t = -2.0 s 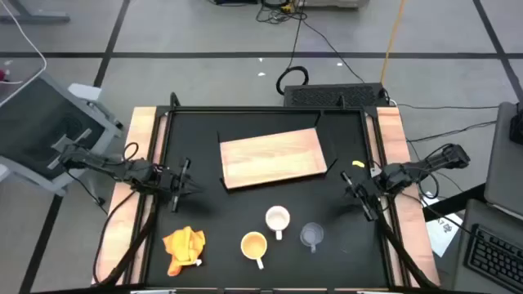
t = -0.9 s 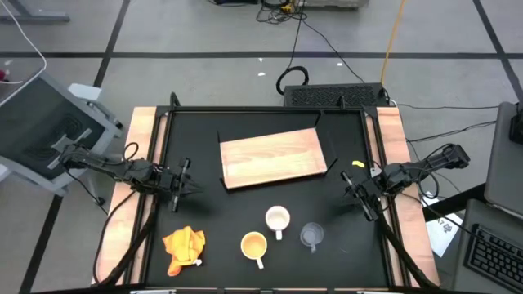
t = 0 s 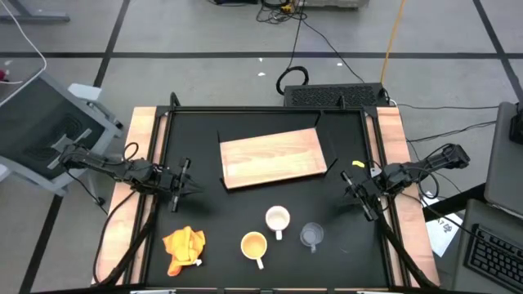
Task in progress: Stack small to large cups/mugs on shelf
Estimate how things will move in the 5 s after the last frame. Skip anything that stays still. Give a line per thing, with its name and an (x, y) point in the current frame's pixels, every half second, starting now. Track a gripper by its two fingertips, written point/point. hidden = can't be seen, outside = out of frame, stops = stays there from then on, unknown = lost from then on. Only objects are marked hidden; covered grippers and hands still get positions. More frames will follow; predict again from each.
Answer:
left gripper: (203, 191)/(203, 189) (203, 191)/(203, 189) (201, 189)/(201, 187) (199, 187)/(199, 185) (198, 185)/(198, 184) (200, 184)/(200, 183) (203, 183)/(203, 181) (220, 185)/(220, 183) (245, 193)/(245, 192) (263, 201)/(263, 199) (284, 205)/(284, 204)

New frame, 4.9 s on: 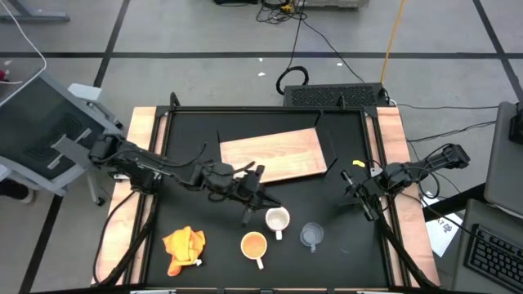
left gripper: (281, 206)/(281, 204) (293, 203)/(294, 201) (287, 203)/(288, 201) (280, 203)/(281, 201) (278, 206)/(279, 200) (275, 208)/(277, 200) (274, 210)/(276, 201) (273, 214)/(276, 204) stops

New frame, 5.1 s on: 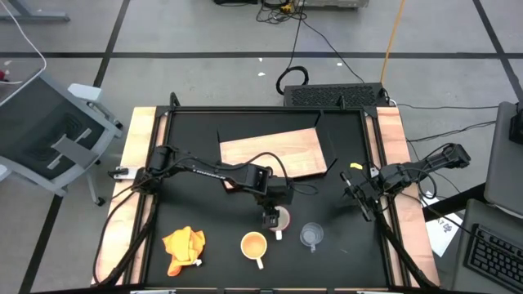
white mug: (278, 220) (277, 221) (277, 221) (276, 213) (273, 199) (266, 183) (256, 173) (247, 164) stops
left gripper: (273, 216)/(276, 207) (274, 213)/(276, 209) (275, 212)/(275, 210) (274, 204)/(275, 201) (272, 190)/(273, 187) (263, 173)/(263, 171) (252, 163)/(252, 161) (241, 155)/(241, 152) (237, 152)/(236, 150) stops

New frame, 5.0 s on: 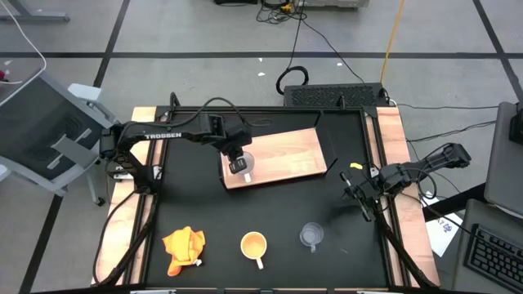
left gripper: (237, 155)/(236, 153) (237, 155)/(236, 152) (239, 157)/(236, 151) (242, 158)/(238, 149) (240, 152)/(237, 143) (244, 142)/(241, 133) (226, 152)/(225, 144) (221, 189)/(221, 185) (220, 192)/(220, 189) (220, 194)/(220, 193) (223, 202)/(223, 200)

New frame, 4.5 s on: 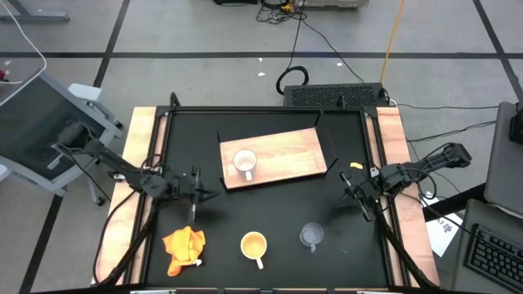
left gripper: (220, 194)/(220, 193) (223, 202)/(223, 200) (227, 209)/(227, 207) (229, 213)/(229, 212) (232, 214)/(232, 213) (236, 217)/(236, 215) stops
right gripper: (342, 197)/(342, 198) (341, 197)/(342, 199) (341, 198)/(342, 200) (341, 198)/(342, 200) (341, 198)/(342, 200) (339, 198)/(340, 200) (334, 198)/(335, 200) (330, 198)/(330, 200) (313, 207)/(314, 209) (288, 229)/(288, 230) (272, 239)/(273, 241)

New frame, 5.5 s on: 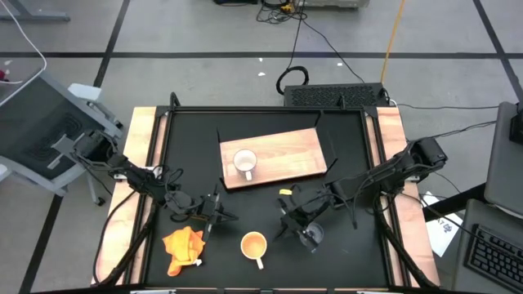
left gripper: (239, 219)/(239, 217) (237, 221)/(237, 219) (237, 221)/(237, 220) (234, 221)/(234, 220) (230, 221)/(230, 220) (229, 219)/(229, 217) (236, 220)/(236, 218) (241, 223)/(241, 221) (243, 230)/(244, 228) (246, 236)/(247, 232) (248, 238)/(251, 232)
right gripper: (274, 239)/(275, 241) (299, 215)/(300, 217) (318, 205)/(319, 207) (328, 201)/(329, 203) (335, 198)/(336, 199) stops

